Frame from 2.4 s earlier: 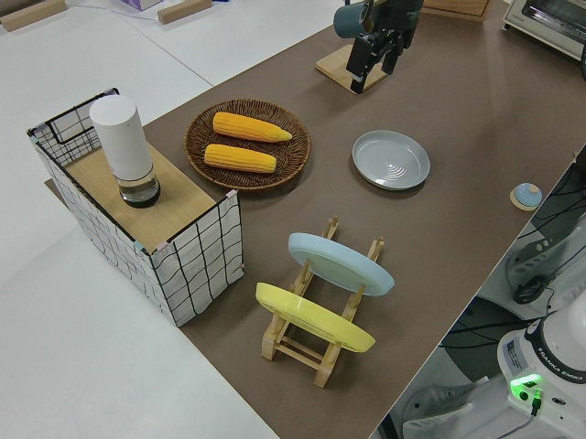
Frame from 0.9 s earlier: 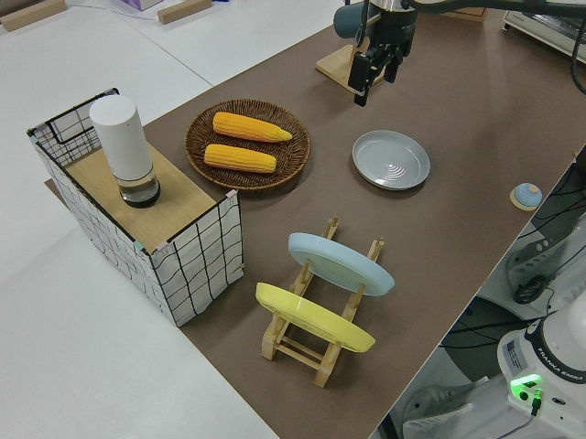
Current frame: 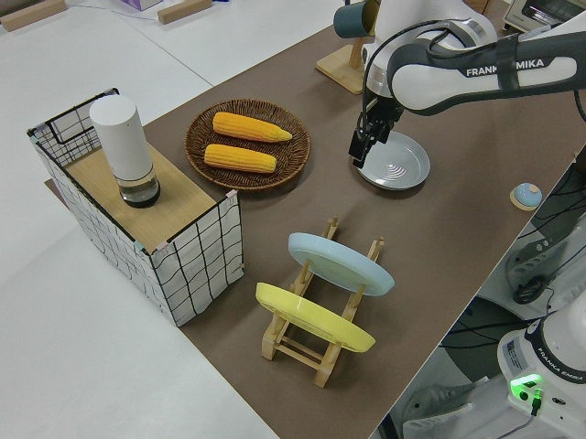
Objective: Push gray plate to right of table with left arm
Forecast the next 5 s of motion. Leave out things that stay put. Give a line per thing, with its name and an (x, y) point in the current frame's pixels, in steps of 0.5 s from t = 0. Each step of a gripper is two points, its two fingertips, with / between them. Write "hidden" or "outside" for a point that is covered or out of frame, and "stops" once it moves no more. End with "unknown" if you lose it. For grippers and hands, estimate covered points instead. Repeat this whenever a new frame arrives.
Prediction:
gray plate: (391, 160) (391, 160) (391, 160) (391, 163) (400, 156) (412, 146) (426, 132) (445, 112) (460, 97) (469, 88) (476, 82)
black robot gripper: (358, 166)/(383, 142) (360, 182)/(383, 158) (363, 198)/(383, 175) (369, 191)/(375, 183) (382, 181)/(386, 177) (397, 171)/(401, 167) (415, 156)/(419, 153) (438, 136)/(442, 132) (456, 120)/(459, 116) (466, 111)/(470, 107) (474, 104)/(481, 98)

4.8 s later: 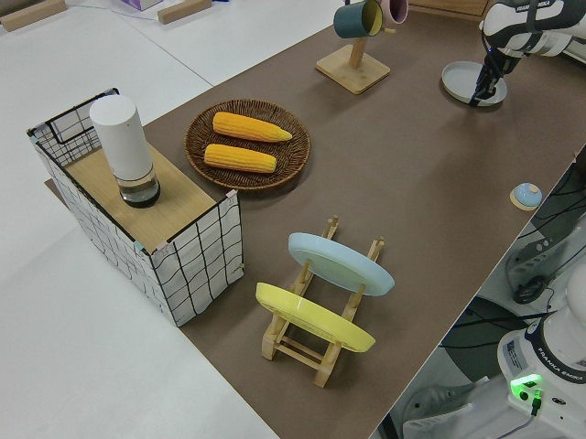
black robot gripper: (472, 105)/(476, 102) (477, 102)/(487, 93) (471, 98)/(483, 87) (465, 94)/(479, 81) (455, 89)/(470, 75) (420, 81)/(437, 65) (386, 73)/(403, 56) (358, 77)/(381, 59) (334, 85)/(362, 66) (320, 90)/(352, 71) (328, 90)/(361, 70)

